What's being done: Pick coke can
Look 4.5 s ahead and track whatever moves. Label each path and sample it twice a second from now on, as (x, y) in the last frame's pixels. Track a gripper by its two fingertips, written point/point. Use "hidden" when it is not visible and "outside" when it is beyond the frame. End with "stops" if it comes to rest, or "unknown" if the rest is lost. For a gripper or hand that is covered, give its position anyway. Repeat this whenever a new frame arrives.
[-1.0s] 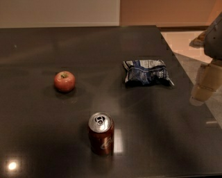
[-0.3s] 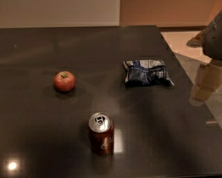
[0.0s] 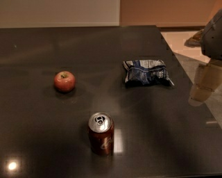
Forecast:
red coke can: (101, 134) (101, 134) (101, 134) (101, 134) (101, 134) (101, 134) (101, 133) (100, 129) (103, 117) (107, 101)
robot gripper: (185, 44)/(194, 104) (162, 54)/(174, 118) (129, 70)/(147, 135) (117, 80)/(135, 147) (104, 90)/(123, 159) (99, 99)/(115, 159) (94, 115)/(103, 146) (94, 110)/(101, 140) (98, 97)/(104, 127) (102, 79)/(108, 109)

